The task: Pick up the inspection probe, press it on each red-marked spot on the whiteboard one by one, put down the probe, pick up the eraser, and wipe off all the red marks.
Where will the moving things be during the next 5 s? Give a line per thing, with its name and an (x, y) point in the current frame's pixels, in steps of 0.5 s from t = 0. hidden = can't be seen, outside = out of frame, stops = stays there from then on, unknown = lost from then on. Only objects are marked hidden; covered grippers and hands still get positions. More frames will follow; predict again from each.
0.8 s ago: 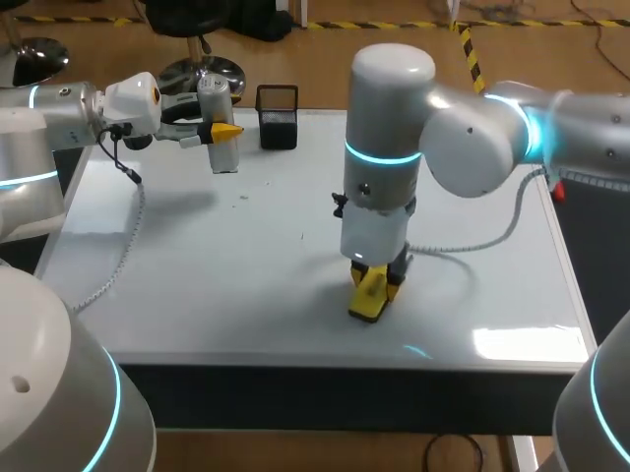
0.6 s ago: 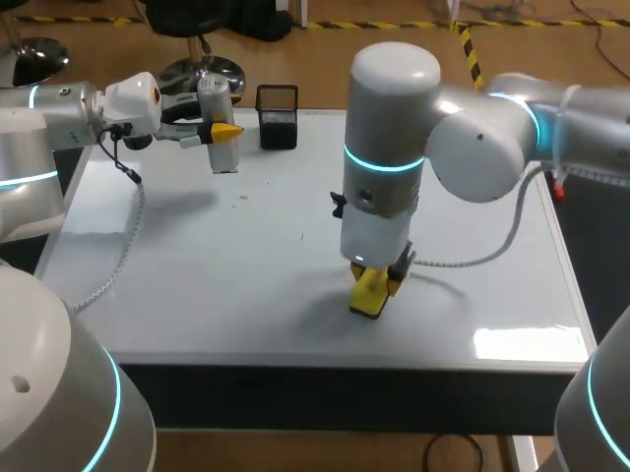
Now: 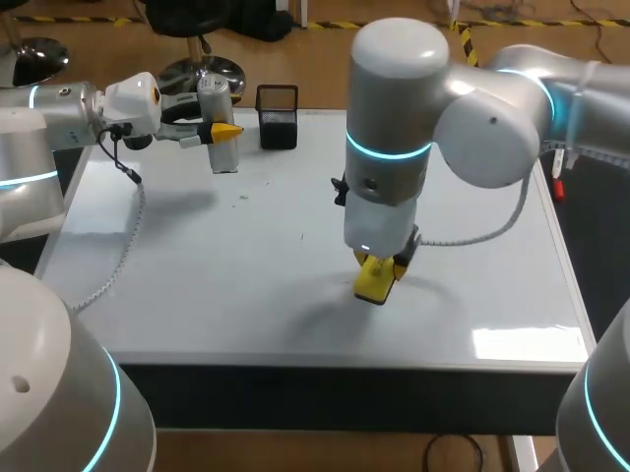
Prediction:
yellow whiteboard eraser: (378, 272) (392, 237) (394, 177) (393, 171) (393, 165) (392, 153) (382, 139) (372, 135) (363, 133) (361, 136) (362, 139)
robot's right gripper: (383, 268) (396, 237) (399, 179) (397, 170) (399, 167) (399, 150) (386, 141) (368, 129) stops

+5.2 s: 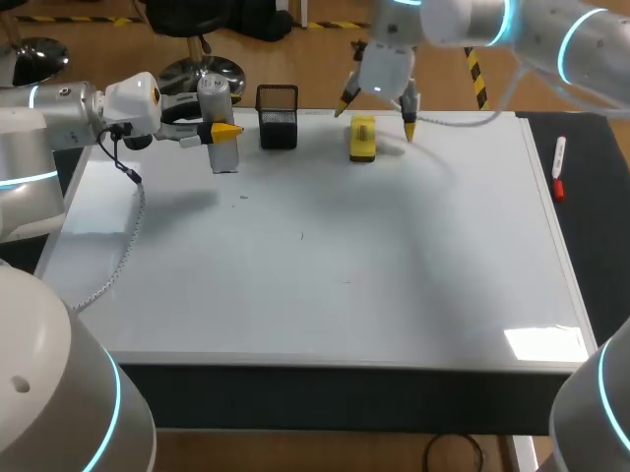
gray cylindrical inspection probe: (219, 124) (219, 124) (219, 124) (219, 124) (219, 124) (232, 98) (245, 72) (261, 50) (274, 43) (277, 51) (276, 64)
robot's left gripper: (232, 111) (232, 111) (232, 111) (232, 111) (232, 111) (233, 111) (252, 68) (276, 35) (291, 34) (290, 39) (289, 57)
robot's right gripper: (375, 128) (397, 98) (425, 71) (451, 69) stops

